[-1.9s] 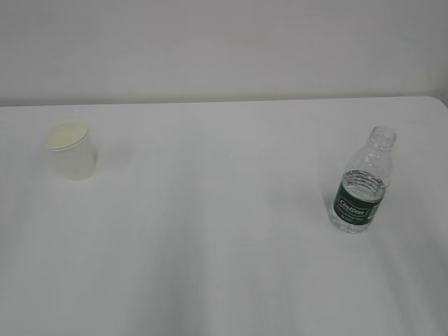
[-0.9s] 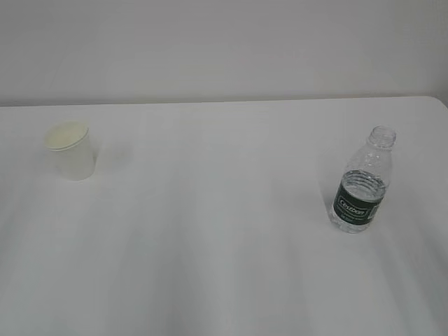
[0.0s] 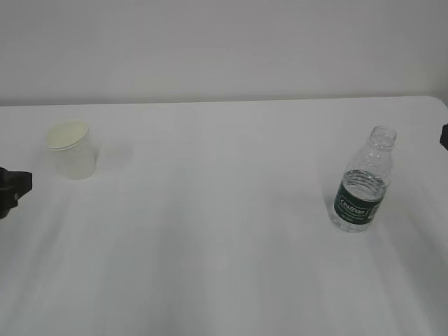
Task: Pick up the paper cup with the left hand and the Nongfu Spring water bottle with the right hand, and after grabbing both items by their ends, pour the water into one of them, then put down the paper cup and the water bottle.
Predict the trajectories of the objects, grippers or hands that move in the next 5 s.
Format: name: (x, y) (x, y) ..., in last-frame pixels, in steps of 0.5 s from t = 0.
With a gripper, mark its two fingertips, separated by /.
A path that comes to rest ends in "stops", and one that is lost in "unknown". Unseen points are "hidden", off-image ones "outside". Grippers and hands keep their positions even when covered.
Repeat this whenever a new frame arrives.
robot's left gripper: outside/(25, 175) outside/(15, 214) outside/(19, 235) outside/(15, 203) outside/(12, 189) outside/(21, 198) outside/(40, 224) (1, 232)/(44, 239) stops
robot's right gripper: (447, 135)/outside (410, 169)/(446, 160) (386, 225)/(417, 212) (378, 246)/(408, 236) (383, 244)/(418, 233) (376, 230)/(417, 218) (365, 226)/(405, 215) (357, 213)/(395, 203) (354, 203)/(391, 194) (348, 209)/(384, 201) (341, 202)/(375, 194)

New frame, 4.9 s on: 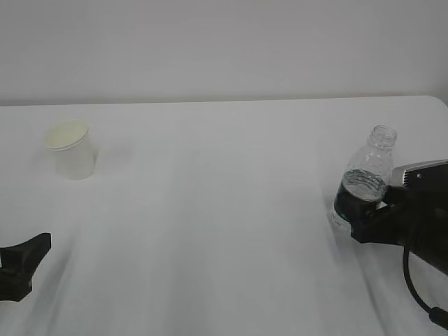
clear water bottle with green label: (363, 182) (364, 179) (364, 178) (365, 176) (368, 171) (377, 153) (382, 144) stops
robot's left gripper: (2, 232)/(44, 239) (2, 232)/(44, 239) (3, 232)/(43, 239) (3, 232)/(43, 239) (6, 233)/(44, 240) (14, 213)/(53, 220) (19, 190)/(57, 195) (22, 183)/(57, 187) (34, 172)/(67, 176) (41, 168)/(73, 170) (52, 165)/(82, 167)
robot's right gripper: (342, 202)/(376, 193) (338, 194)/(372, 186) (338, 191)/(371, 183) (335, 192)/(361, 184) (339, 192)/(366, 182) (348, 167)/(377, 155) (352, 159)/(382, 147) stops

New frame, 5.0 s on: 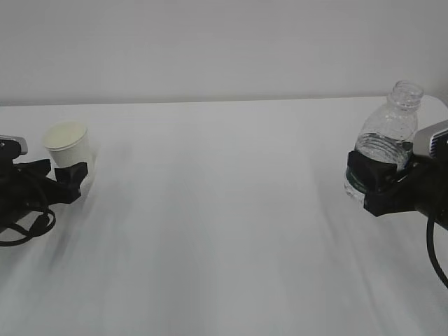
white paper cup: (71, 150) (71, 150) (71, 150) (70, 150) (70, 150) (72, 149) (73, 151) (78, 151) (94, 162) (111, 181) (130, 202)
clear water bottle with green label: (382, 144) (382, 144) (382, 143) (382, 143) (382, 143) (382, 143) (382, 143) (381, 146) (378, 150) (372, 154) (364, 159)
robot's left gripper: (52, 165)/(82, 167) (48, 162)/(79, 163) (49, 154)/(85, 155) (56, 150)/(91, 151) (62, 148)/(93, 149) (69, 146)/(95, 147) (73, 148)/(96, 150) (77, 143)/(100, 148) (102, 156)/(121, 166) (127, 174)/(139, 190) (143, 191)/(152, 211)
robot's right gripper: (352, 159)/(382, 147) (352, 159)/(381, 147) (352, 158)/(381, 146) (351, 158)/(381, 146) (351, 158)/(381, 146) (351, 158)/(381, 146) (351, 158)/(381, 146) (351, 164)/(381, 152) (351, 165)/(380, 153) (345, 169)/(373, 155) (335, 177)/(361, 161)

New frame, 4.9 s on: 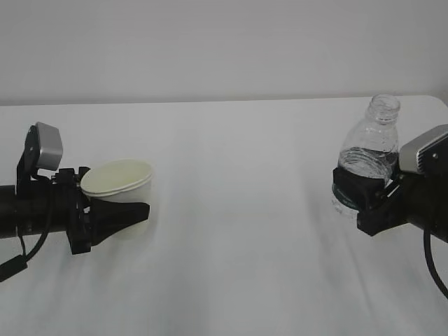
white paper cup: (120, 197) (160, 218) (190, 237) (219, 255) (225, 262) (229, 264) (255, 251) (262, 251) (261, 252) (260, 253) (260, 249)
clear water bottle with green label: (366, 158) (359, 163) (348, 172) (342, 177) (337, 175) (330, 168) (325, 160) (319, 150) (315, 145) (306, 146) (306, 143)
robot's left gripper: (135, 187)/(145, 206) (176, 208)/(184, 232) (211, 226)/(218, 257) (238, 246)/(244, 281) (244, 254)/(250, 290) (244, 254)/(250, 290) (274, 240)/(281, 279) (280, 240)/(288, 280) (277, 243)/(286, 279) stops
robot's right gripper: (337, 175)/(364, 159) (329, 183)/(354, 165) (320, 192)/(343, 171) (314, 199)/(335, 178) (311, 203)/(331, 181) (305, 194)/(324, 170) (301, 185)/(319, 160) (296, 176)/(312, 148) (294, 171)/(308, 141) (286, 176)/(297, 142) (289, 168)/(300, 133)

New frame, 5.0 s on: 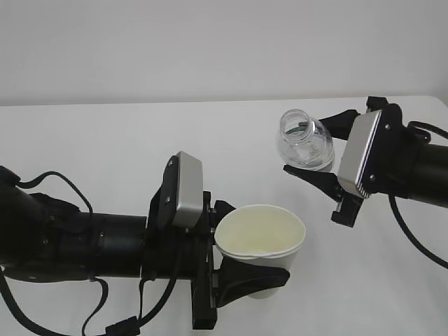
white paper cup: (260, 249) (260, 246) (260, 247) (260, 250) (260, 251) (260, 251) (261, 255) stops
clear water bottle with green label: (306, 142) (304, 140) (303, 140) (305, 139) (305, 140) (305, 138) (306, 130) (307, 125) (306, 124) (304, 122) (303, 120)
robot's left gripper: (276, 238)/(285, 274) (276, 235)/(285, 270) (276, 235)/(285, 271) (277, 239)/(285, 275) (277, 239)/(285, 275) (277, 239)/(285, 276) (278, 245)/(285, 283) stops
robot's right gripper: (289, 167)/(300, 132) (287, 161)/(297, 125) (288, 159)/(297, 122) (290, 155)/(298, 118) (291, 155)/(298, 118) (289, 149)/(296, 112) (293, 139)/(300, 102) (294, 136)/(300, 99) (293, 134)/(299, 97) (292, 129)/(299, 93) (289, 126)/(296, 89)

